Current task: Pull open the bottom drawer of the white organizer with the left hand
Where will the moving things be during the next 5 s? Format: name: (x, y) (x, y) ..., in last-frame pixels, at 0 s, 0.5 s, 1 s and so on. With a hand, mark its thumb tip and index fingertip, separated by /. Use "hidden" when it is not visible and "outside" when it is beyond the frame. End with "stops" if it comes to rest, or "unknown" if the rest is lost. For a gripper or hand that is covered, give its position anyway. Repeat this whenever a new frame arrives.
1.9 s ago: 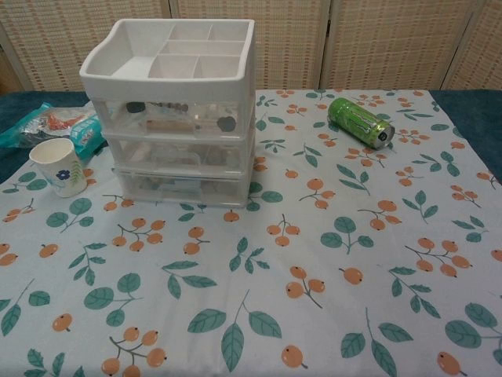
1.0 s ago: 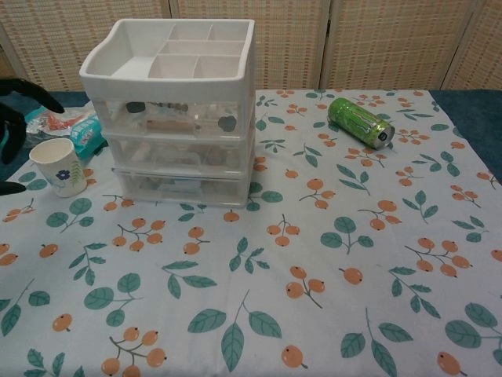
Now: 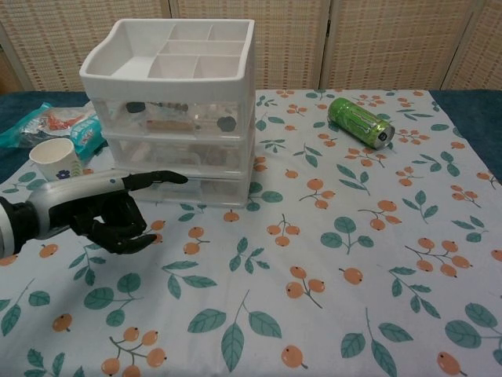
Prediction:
clear plastic drawer: (179, 152) (179, 152) (179, 152) (180, 151) (182, 150) (182, 156) (178, 166) stops
left robot hand: (156, 236)/(187, 181) (161, 219)/(178, 168) (174, 216)/(185, 166) (188, 215)/(196, 165) (198, 212)/(205, 163) (195, 213)/(207, 174) (184, 233)/(204, 196) (161, 243)/(185, 188) (124, 234)/(167, 179) (122, 206)/(162, 146) (130, 217)/(171, 177)

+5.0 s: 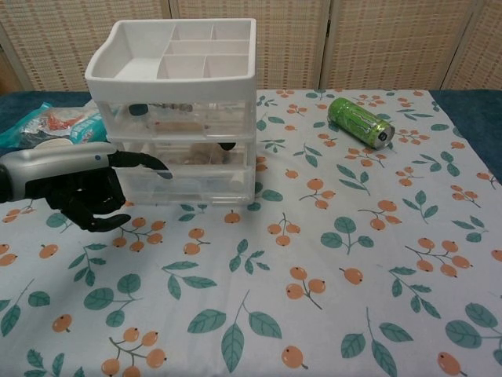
clear plastic drawer: (178, 167) (174, 176) (169, 184) stops
small white bottle: (165, 178) (160, 193) (156, 206) (155, 209) stops
left robot hand: (130, 217)/(171, 177) (119, 229)/(164, 194) (109, 236)/(161, 199) (101, 191)/(153, 157) (113, 154)/(153, 135) (128, 179)/(179, 154) (127, 197)/(186, 177) (128, 207)/(186, 194) (130, 210)/(184, 202) (128, 210)/(181, 206) (131, 211)/(172, 209)

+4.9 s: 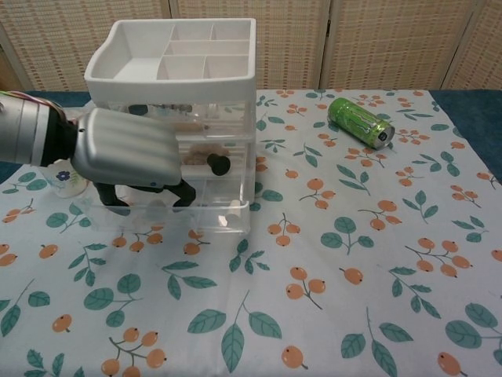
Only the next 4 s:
small white bottle: (156, 210) (154, 211) (155, 211) (154, 212) (156, 207) (139, 172) (89, 185) (62, 235) (90, 265)
left robot hand: (129, 211)/(173, 209) (139, 211)/(167, 210) (142, 210)/(170, 210) (142, 212)/(167, 211) (145, 209)/(167, 207) (129, 178)/(150, 170) (80, 193)/(102, 181) (52, 241)/(75, 232) (70, 264)/(104, 254)

